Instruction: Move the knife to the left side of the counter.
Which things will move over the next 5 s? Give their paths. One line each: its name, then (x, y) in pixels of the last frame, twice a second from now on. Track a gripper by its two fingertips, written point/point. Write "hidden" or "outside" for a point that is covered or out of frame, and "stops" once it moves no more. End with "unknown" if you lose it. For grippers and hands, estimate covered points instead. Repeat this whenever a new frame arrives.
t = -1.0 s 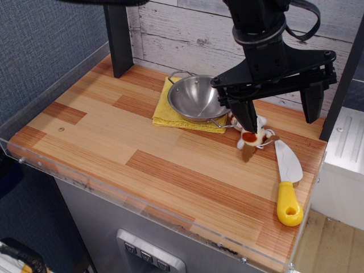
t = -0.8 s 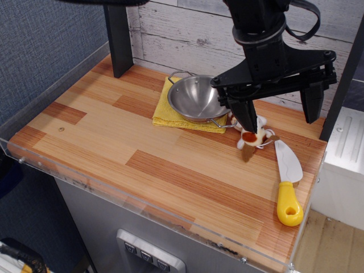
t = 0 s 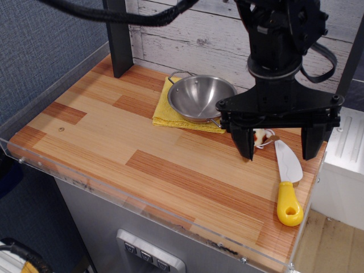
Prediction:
yellow-handled toy knife: (289, 183) (289, 183) (289, 183) (286, 183) (281, 184) (282, 184) (283, 186) (293, 175) (272, 166) (182, 151) (90, 136)
black robot gripper: (249, 160)/(308, 160) (242, 185)/(298, 186) (243, 205)/(296, 205) (248, 207)/(298, 208) (254, 206)/(300, 206) (267, 204)/(296, 205) (270, 205)/(295, 206) (280, 195)/(308, 196) (259, 188)/(290, 187) (165, 169)/(195, 162) (75, 157)/(102, 146)

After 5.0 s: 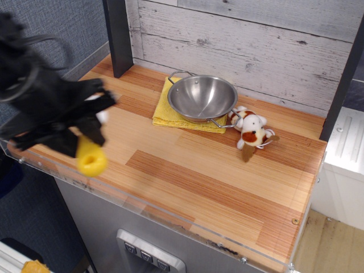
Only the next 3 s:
yellow-handled toy knife: (90, 136) (63, 120) (56, 102) (83, 116) (105, 117) (109, 113) (109, 113)
black robot gripper: (75, 157)/(102, 146) (50, 142)/(75, 130) (45, 122)/(68, 112) (76, 133)/(96, 123) (101, 134)/(119, 125) (104, 133)/(126, 119) (99, 145)/(132, 124)

